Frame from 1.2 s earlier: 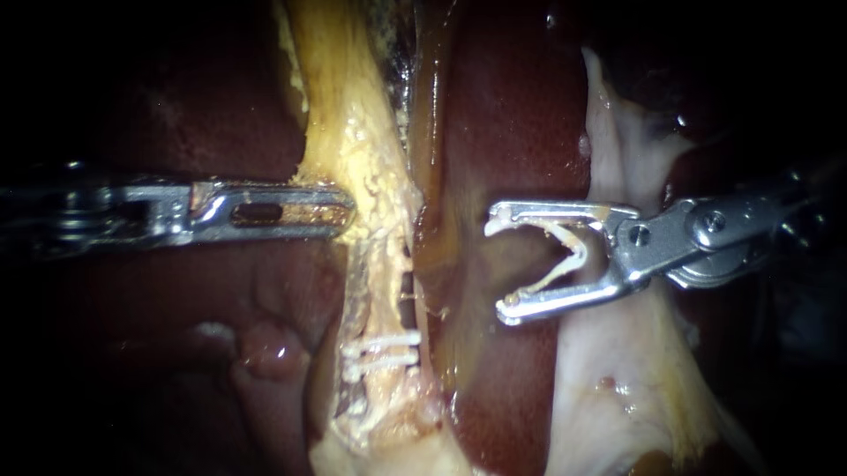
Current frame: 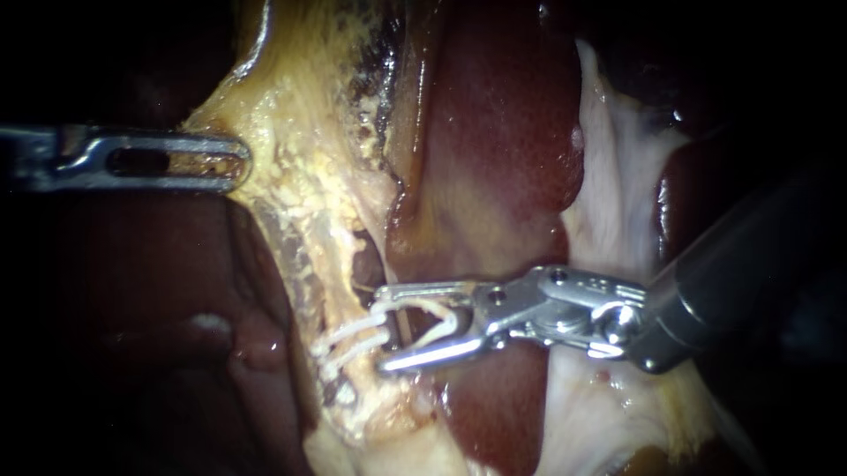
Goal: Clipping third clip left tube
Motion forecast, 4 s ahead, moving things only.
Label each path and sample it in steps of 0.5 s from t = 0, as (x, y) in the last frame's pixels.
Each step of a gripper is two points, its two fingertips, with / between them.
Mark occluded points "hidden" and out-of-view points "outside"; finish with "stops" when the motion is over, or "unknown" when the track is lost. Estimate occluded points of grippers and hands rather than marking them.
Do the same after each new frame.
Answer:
white surgical clip: (418, 327) (395, 319) (373, 319) (351, 338) (329, 345) (299, 331) (299, 311) (299, 291) (299, 279)
right gripper: (377, 294)/(380, 366) (355, 288)/(355, 360) (332, 289)/(333, 362) (306, 309)/(317, 382) (279, 319)/(297, 383) (245, 308)/(265, 370) (248, 295)/(261, 339) (251, 283)/(258, 308) (253, 275)/(255, 290)

